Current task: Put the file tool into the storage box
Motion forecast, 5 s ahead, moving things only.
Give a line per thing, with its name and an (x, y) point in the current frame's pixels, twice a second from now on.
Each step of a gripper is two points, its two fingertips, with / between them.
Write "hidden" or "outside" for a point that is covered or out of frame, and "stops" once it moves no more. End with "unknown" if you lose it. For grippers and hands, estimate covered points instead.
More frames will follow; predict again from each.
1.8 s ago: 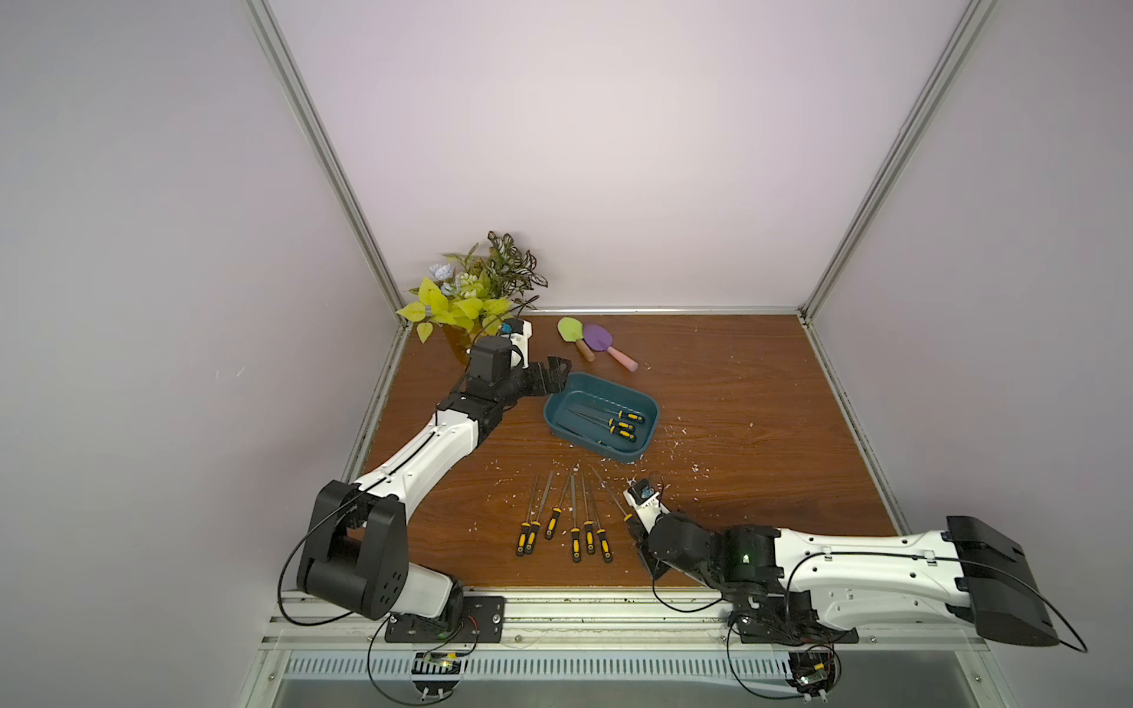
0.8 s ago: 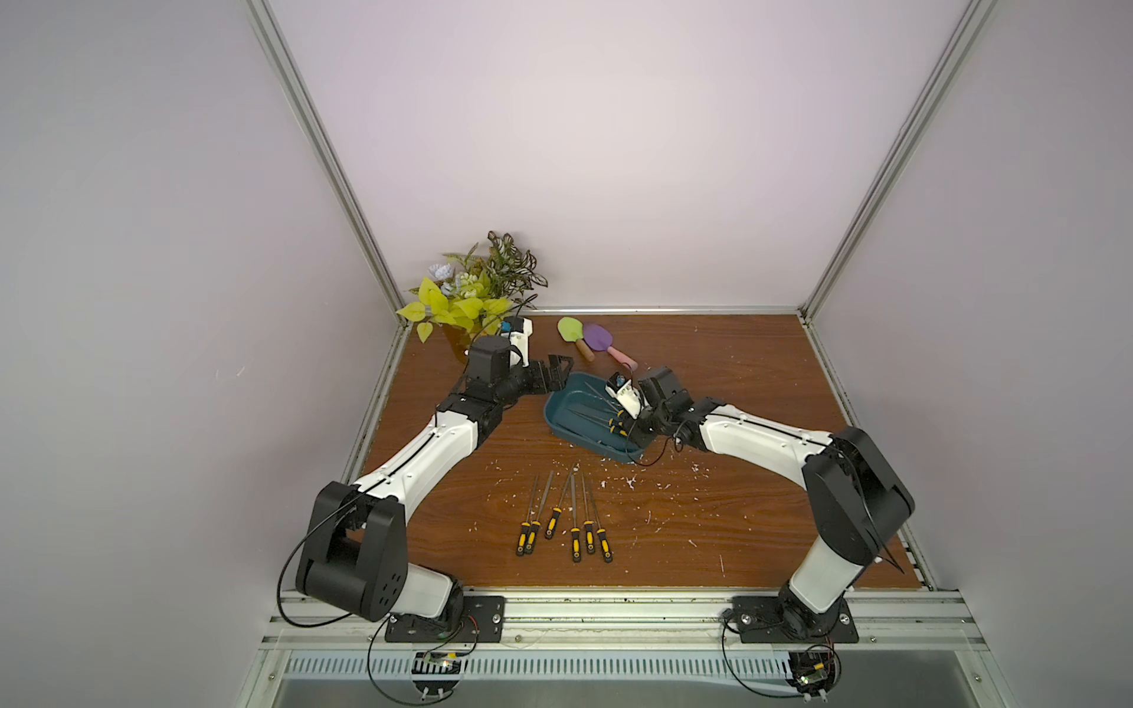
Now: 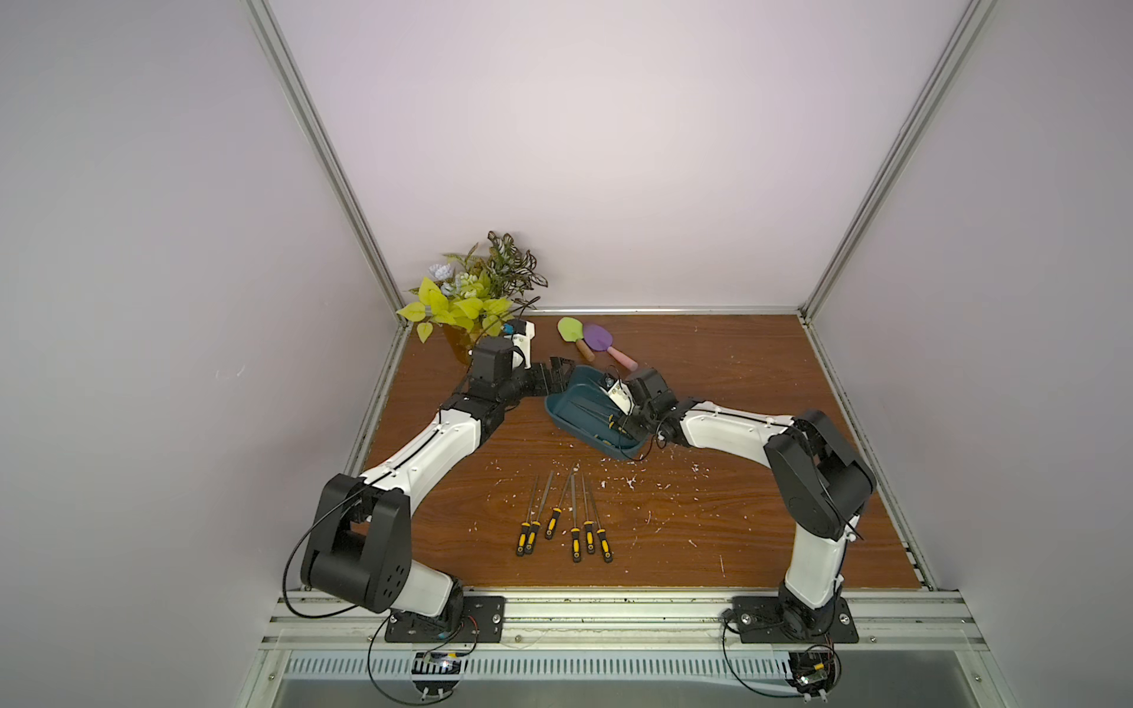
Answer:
file with black and yellow handle: (600, 527) (600, 527) (600, 527) (600, 527) (600, 527) (600, 527) (600, 527) (609, 525) (616, 524) (621, 520) (637, 501)
left gripper: (574, 361)/(566, 391) (575, 363)/(568, 391) (569, 399)/(562, 431) (563, 435)/(556, 470) stops
right gripper: (609, 423)/(621, 414) (616, 419)/(634, 405) (615, 464)/(635, 451) (614, 509)/(637, 496) (611, 537)/(632, 527) (601, 543)/(622, 534) (591, 543)/(609, 538) (604, 543)/(617, 538) (614, 543)/(625, 538) (621, 540)/(632, 535) (637, 519)/(648, 514)

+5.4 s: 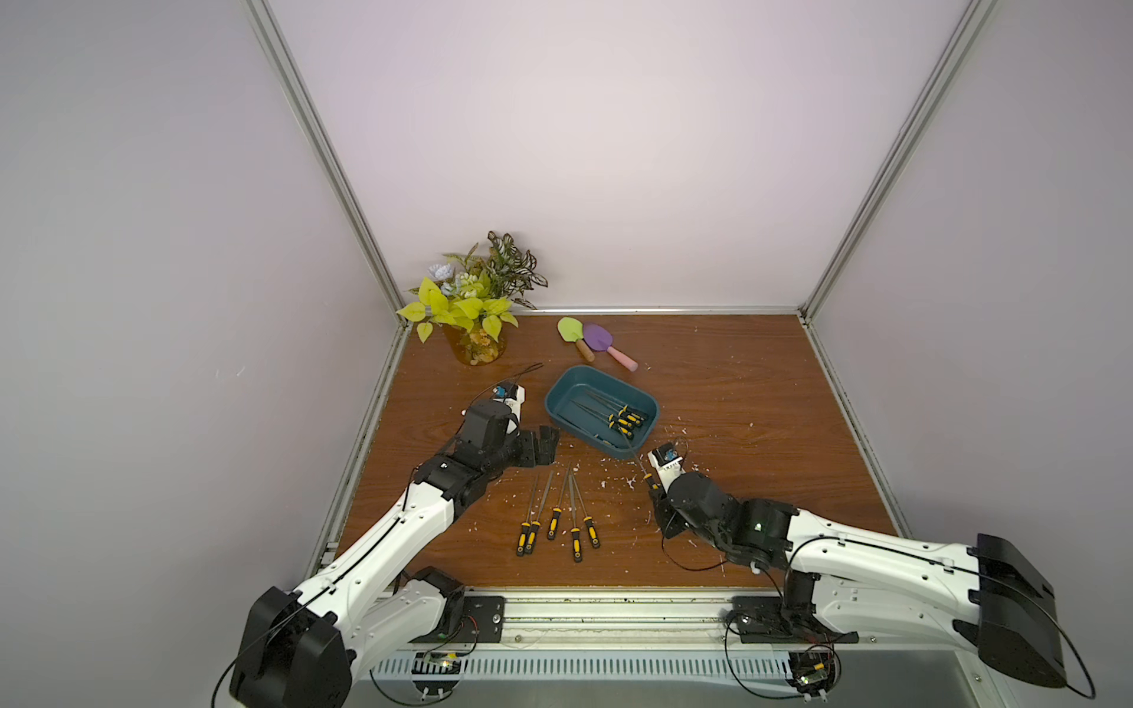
file with black and yellow handle: (651, 485) (609, 411) (593, 425) (596, 429) stops
file with black and yellow handle: (588, 517) (588, 517) (588, 517) (588, 517) (588, 517) (588, 517) (588, 517) (585, 516) (585, 513) (591, 492) (601, 441)
left gripper: (559, 428)/(554, 462) (572, 367)/(567, 400) (570, 372)/(565, 404) (572, 372)/(566, 405) (577, 383)/(572, 414) (577, 383)/(571, 413) (575, 381)/(570, 411) (575, 381)/(570, 411) (574, 378)/(568, 408) (559, 368)/(554, 399) (553, 364)/(549, 396)
right gripper: (651, 501)/(662, 496) (619, 429)/(630, 422) (600, 437)/(611, 430) (605, 436)/(621, 424) (622, 464)/(642, 451) (603, 504)/(624, 492) (587, 527)/(607, 518) (583, 530)/(600, 523) (585, 529)/(597, 524) (596, 511)/(607, 505) (608, 462)/(619, 455)

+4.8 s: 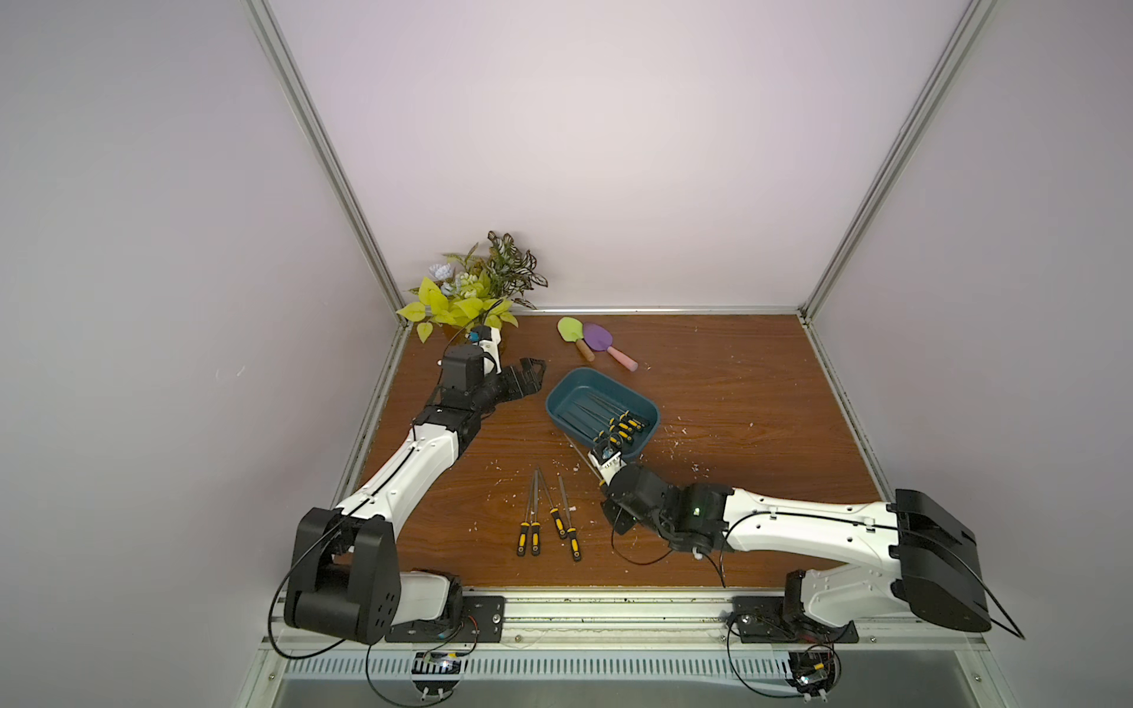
file with black and yellow handle: (595, 471) (607, 407) (607, 410) (614, 412) stops
file with black and yellow handle: (570, 524) (570, 524) (570, 524) (570, 524) (570, 524) (570, 524) (570, 524) (570, 524) (566, 520) (566, 518) (566, 487)
left gripper: (544, 359)/(540, 391) (563, 370)/(559, 402) (564, 371)/(559, 402) (566, 372)/(561, 404) (572, 372)/(565, 402) (575, 379)/(568, 409) (574, 378)/(567, 409) (574, 377)/(567, 409) (574, 377)/(566, 409) (571, 371)/(564, 402) (564, 366)/(557, 400)
right gripper: (602, 492)/(612, 485) (616, 428)/(627, 421) (616, 426)/(628, 417) (628, 421)/(646, 405) (635, 481)/(655, 467) (589, 538)/(611, 527) (577, 541)/(598, 532) (565, 543)/(585, 536) (570, 542)/(581, 536) (572, 540)/(583, 534) (575, 512)/(586, 505)

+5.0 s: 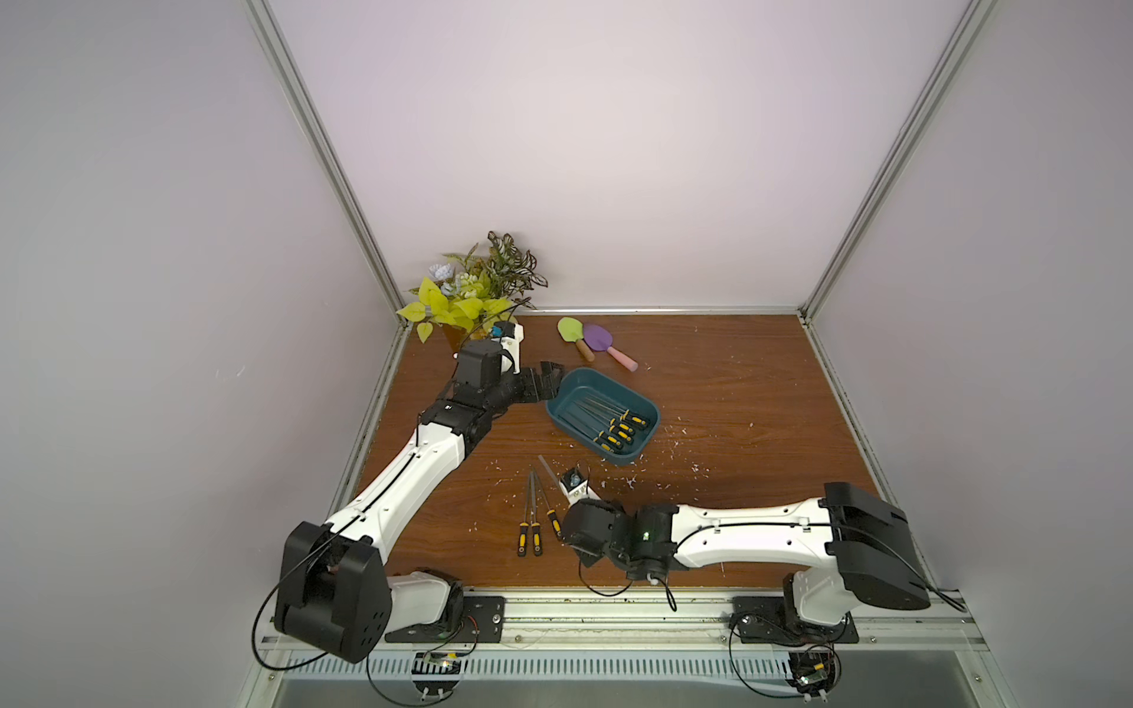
file with black and yellow handle: (565, 490) (591, 445) (600, 413) (600, 417) (602, 420) stops
left gripper: (563, 365)/(556, 398) (583, 390)/(577, 426) (597, 404)/(594, 440) (598, 407)/(597, 441) (589, 393)/(589, 428) (577, 367)/(577, 401) (565, 368)/(565, 400) stops
right gripper: (574, 515)/(584, 508) (595, 467)/(606, 460) (610, 437)/(620, 430) (609, 437)/(620, 430) (606, 437)/(622, 425) (605, 449)/(625, 436) (599, 501)/(620, 490) (580, 528)/(601, 517) (551, 531)/(572, 520) (544, 529)/(557, 524) (545, 528)/(556, 522)

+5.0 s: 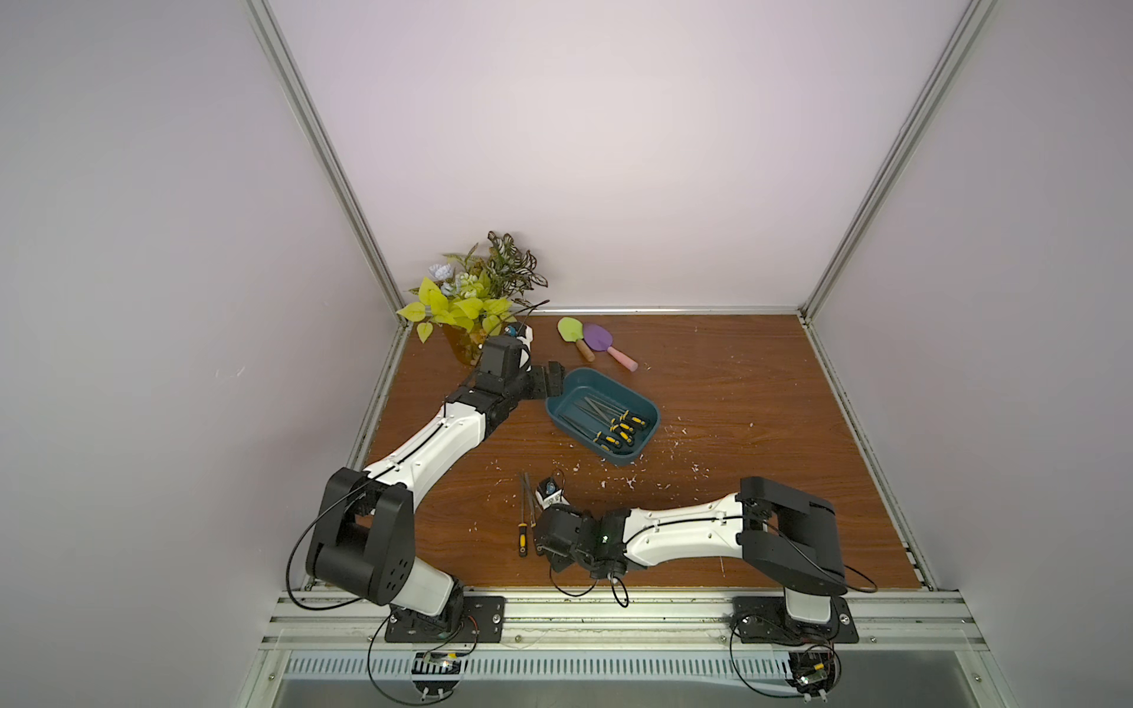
file with black and yellow handle: (545, 512) (551, 501) (568, 457) (598, 423) (605, 414) stops
left gripper: (563, 363)/(561, 395) (563, 361)/(561, 393) (568, 363)/(565, 396) (575, 365)/(570, 398) (579, 370)/(573, 402) (581, 372)/(574, 404) (580, 371)/(574, 403) (572, 382)/(566, 415) (554, 411)/(549, 447) (534, 416)/(530, 451) (521, 409)/(519, 442)
right gripper: (545, 527)/(556, 522) (552, 517)/(563, 512) (574, 476)/(584, 469) (604, 442)/(614, 435) (610, 430)/(621, 423) (612, 421)/(623, 414) (609, 421)/(623, 411) (606, 433)/(624, 419) (593, 461)/(613, 448) (574, 495)/(595, 483) (553, 531)/(575, 520)

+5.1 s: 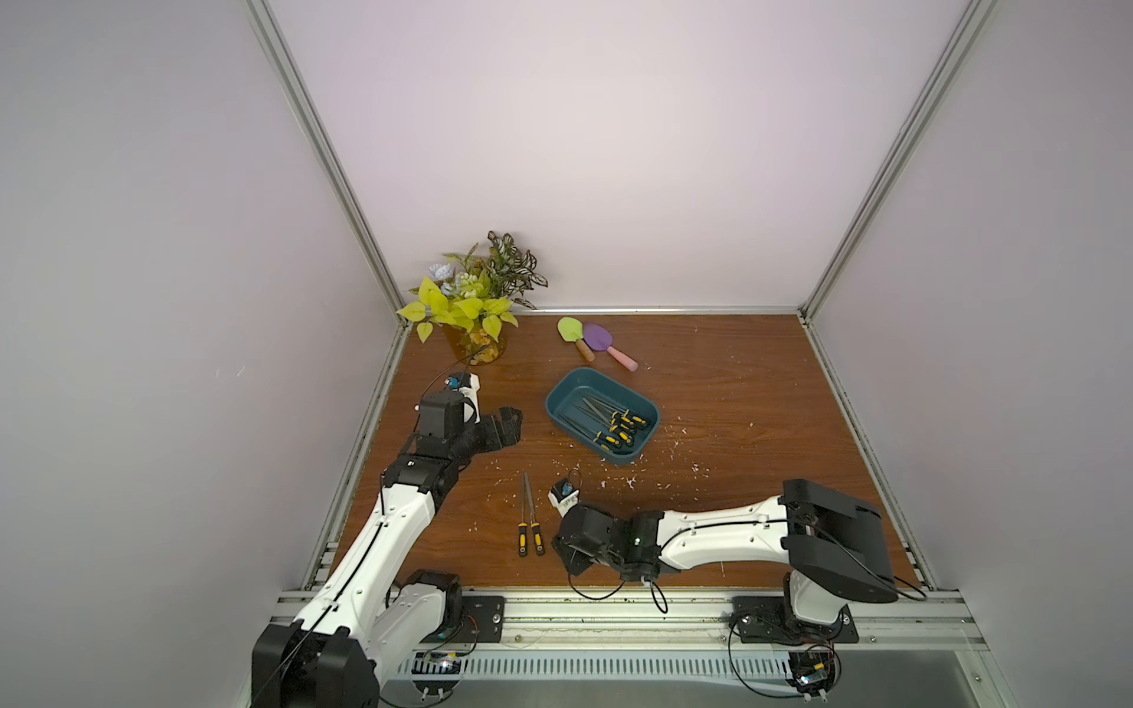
file with black and yellow handle: (533, 519) (533, 519) (533, 517) (539, 509) (563, 489) (593, 435) (604, 428) stops
left gripper: (521, 409)/(519, 442) (522, 409)/(521, 442) (522, 409)/(521, 442) (523, 409)/(521, 443) (526, 403)/(523, 438) (538, 371)/(533, 408) (541, 375)/(536, 412) (543, 377)/(538, 414) (544, 379)/(540, 414) (542, 381)/(539, 413) (531, 377)/(529, 409)
right gripper: (551, 538)/(572, 527) (539, 540)/(558, 531) (530, 539)/(546, 532) (545, 532)/(555, 526) (571, 510)/(582, 503) (603, 460)/(613, 453) (612, 450)/(622, 442) (604, 446)/(618, 438) (592, 463)/(610, 453) (568, 499)/(589, 487) (515, 542)/(536, 531)

